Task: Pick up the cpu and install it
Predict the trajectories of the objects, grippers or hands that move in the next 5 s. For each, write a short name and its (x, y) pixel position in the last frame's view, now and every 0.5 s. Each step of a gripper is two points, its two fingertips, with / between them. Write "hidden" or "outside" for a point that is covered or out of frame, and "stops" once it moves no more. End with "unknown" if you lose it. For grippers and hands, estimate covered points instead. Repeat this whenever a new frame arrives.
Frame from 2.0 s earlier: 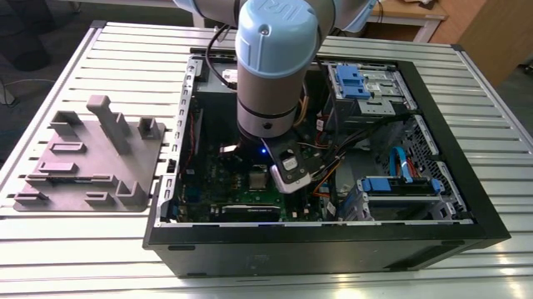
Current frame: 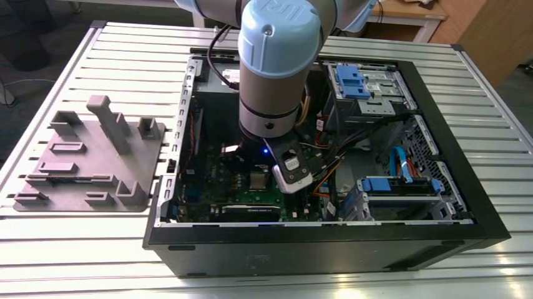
gripper: (271, 187)/(252, 187) (269, 188)/(254, 187) (264, 188)/(259, 188) (262, 188)/(262, 188) (262, 187)/(262, 187) (262, 187)/(262, 187) (262, 188)/(262, 188) (262, 188)/(262, 188) (262, 188)/(262, 188) (262, 185)/(262, 185) (262, 181)/(262, 181)

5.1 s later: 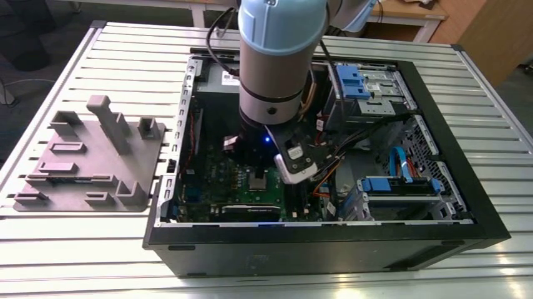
gripper: (263, 181)/(262, 181) (263, 179)/(263, 179) (263, 178)/(263, 178) (263, 177)/(263, 177) (263, 176)/(263, 176) (265, 174)/(264, 174) (267, 174)/(267, 174) (270, 173)/(270, 173) (273, 172)/(273, 172) (275, 170)/(275, 170) (277, 169)/(277, 169)

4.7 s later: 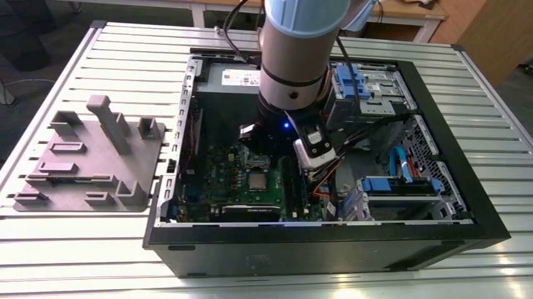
gripper: (276, 170)/(276, 170) (279, 168)/(278, 168) (281, 167)/(281, 167) (282, 166)/(282, 166) (283, 166)/(282, 166) (283, 166)/(283, 166) (283, 164)/(283, 164) stops

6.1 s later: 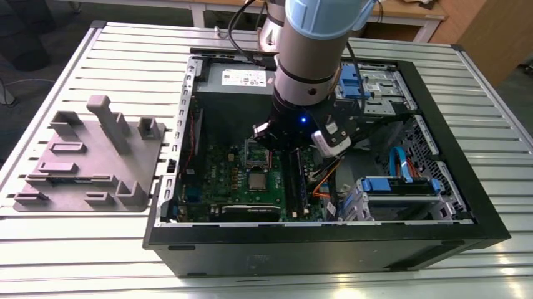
gripper: (285, 164)/(285, 164) (285, 161)/(285, 161) (285, 160)/(285, 160) (285, 159)/(285, 159) (285, 159)/(285, 159) (285, 159)/(285, 159) (285, 158)/(285, 158) (285, 157)/(285, 157) (285, 156)/(285, 156) stops

